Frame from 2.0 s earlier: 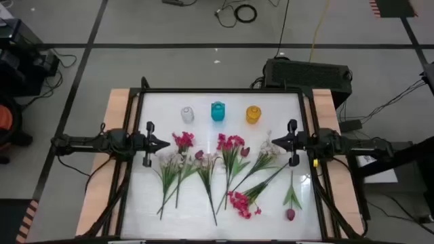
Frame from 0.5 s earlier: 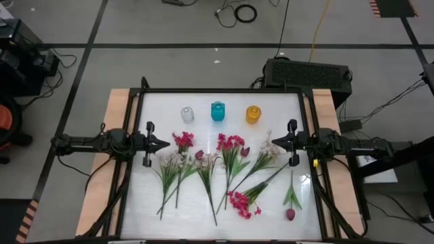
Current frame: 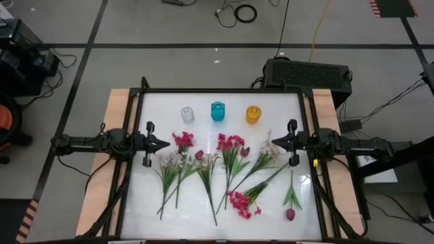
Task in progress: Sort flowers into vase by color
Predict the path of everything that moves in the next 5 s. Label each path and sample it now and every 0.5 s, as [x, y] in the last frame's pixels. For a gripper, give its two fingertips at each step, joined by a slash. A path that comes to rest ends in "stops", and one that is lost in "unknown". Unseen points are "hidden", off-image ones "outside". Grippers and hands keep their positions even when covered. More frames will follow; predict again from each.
robot's left gripper: [170, 145]/[170, 145] [170, 145]/[170, 145] [170, 145]/[170, 145] [170, 145]/[170, 145] [170, 145]/[170, 145] [170, 145]/[170, 145] [170, 144]/[170, 145] [170, 141]/[170, 142] [158, 126]/[158, 126] [170, 132]/[170, 132] [180, 139]/[180, 139]
robot's right gripper: [271, 142]/[271, 142] [271, 142]/[271, 142] [271, 142]/[271, 142] [271, 142]/[271, 142] [272, 144]/[272, 144] [287, 121]/[287, 121] [257, 115]/[257, 115] [248, 136]/[248, 136] [248, 139]/[248, 139] [248, 139]/[248, 139] [245, 141]/[245, 141]

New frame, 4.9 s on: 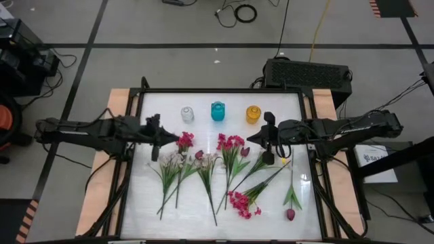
white flower bunch: [260, 159] [260, 159] [260, 159] [260, 159] [260, 158] [260, 157] [260, 157] [259, 154] [260, 147] [254, 127] [240, 92]
pink-red flower bunch: [252, 194] [252, 194] [252, 194] [252, 194] [252, 194] [252, 194] [252, 194] [262, 199] [268, 202] stops
robot's left gripper: [179, 138]/[179, 139] [182, 140]/[182, 141] [184, 140]/[184, 140] [185, 140]/[185, 140] [188, 143]/[188, 143] [188, 145]/[188, 145] [187, 149]/[187, 150] [188, 149]/[188, 149] [189, 148]/[189, 148] [190, 146]/[190, 147] [193, 133]/[193, 134]
robot's right gripper: [246, 140]/[246, 140] [238, 144]/[238, 143] [254, 161]/[254, 160] [266, 163]/[267, 163] [262, 171]/[266, 169] [253, 164]/[264, 164] [253, 162]/[264, 163] [259, 159]/[262, 160] [260, 152]/[260, 152] [253, 130]/[253, 130] [249, 96]/[249, 96]

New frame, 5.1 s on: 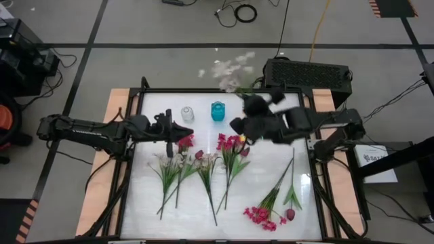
white flower bunch: [237, 84] [203, 81] [187, 94] [178, 106] [175, 110] [173, 115] [172, 105] [183, 96] [190, 102] [188, 108] [188, 112]
robot's left gripper: [193, 130]/[194, 131] [204, 125]/[205, 133] [207, 125]/[207, 136] [209, 126]/[209, 139] [210, 135]/[209, 143] [207, 134]/[207, 136] [198, 124]/[198, 125] [196, 121]/[196, 122] [194, 125]/[194, 126] [195, 125]/[195, 126] [198, 128]/[198, 129]
robot's right gripper: [241, 96]/[242, 96] [207, 88]/[207, 87] [195, 104]/[195, 104] [189, 113]/[189, 113] [189, 117]/[189, 117] [194, 122]/[196, 118] [238, 125]/[244, 116] [216, 121]/[219, 113] [207, 125]/[209, 118] [201, 130]/[204, 119] [196, 129]/[200, 115]

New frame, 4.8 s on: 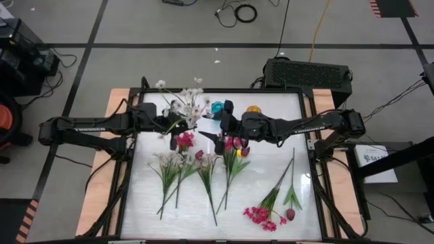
white flower bunch: [186, 111] [189, 114] [193, 103] [197, 91] [193, 85] [190, 91] [189, 94] [188, 98] [179, 85] [172, 75] [171, 75]
robot's left gripper: [197, 126]/[197, 127] [199, 129]/[199, 130] [200, 127]/[200, 128] [199, 120]/[200, 125] [179, 94]/[184, 107] [195, 99]/[199, 113] [196, 96]/[199, 110] [199, 102]/[200, 108] [189, 93]/[189, 94] [177, 81]/[177, 81] [174, 82]/[175, 83]
robot's right gripper: [198, 131]/[202, 116] [196, 128]/[199, 113] [194, 121]/[197, 110] [197, 111]/[197, 110] [198, 101]/[198, 101] [198, 107]/[198, 107] [197, 111]/[198, 110] [197, 110]/[197, 109] [202, 111]/[206, 103] [209, 137]/[212, 126] [209, 141]/[211, 130]

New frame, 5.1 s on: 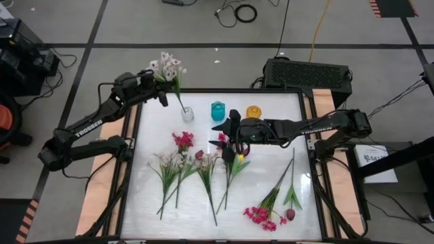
white flower bunch: [171, 75] [173, 76] [176, 81] [179, 87] stops
robot's left gripper: [174, 82]/[174, 82] [177, 82]/[177, 83] [178, 86]/[179, 87] [173, 93]/[179, 99] [157, 100]/[164, 108] [157, 128]/[159, 137] [162, 131]/[166, 142] [165, 143]/[171, 152] [164, 168]/[172, 175] [158, 177]/[168, 183] [159, 176]/[169, 182]
robot's right gripper: [209, 141]/[211, 130] [209, 142]/[211, 131] [209, 142]/[212, 131] [209, 143]/[212, 131] [210, 143]/[213, 132] [211, 133]/[214, 122] [213, 123]/[217, 112] [214, 150]/[217, 139] [220, 172]/[222, 159] [218, 166]/[220, 154] [218, 166]/[219, 154]

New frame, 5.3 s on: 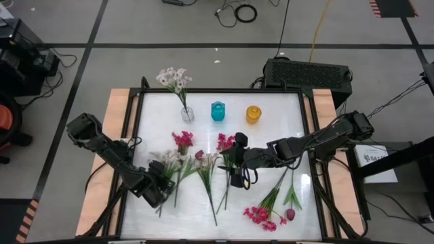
white flower bunch: [167, 175] [173, 161] [179, 144] [191, 148] [198, 151] [202, 147] [205, 141] [210, 132] [202, 124] [195, 115] [188, 107]
robot's left gripper: [161, 176]/[168, 179] [167, 168]/[168, 169] [174, 147]/[175, 149] [185, 155]/[186, 157] [188, 156]/[189, 158] [193, 152]/[194, 154] [192, 153]/[196, 161] [176, 146]/[183, 158] [177, 149]/[183, 161] [171, 143]/[178, 154] [170, 142]/[177, 153]
robot's right gripper: [218, 166]/[219, 154] [218, 167]/[220, 155] [200, 168]/[203, 156] [189, 165]/[191, 151] [189, 167]/[190, 151] [188, 157]/[189, 148] [189, 151]/[189, 150] [194, 132]/[194, 131] [193, 109]/[193, 109] [181, 103]/[181, 103] [180, 105]/[180, 105]

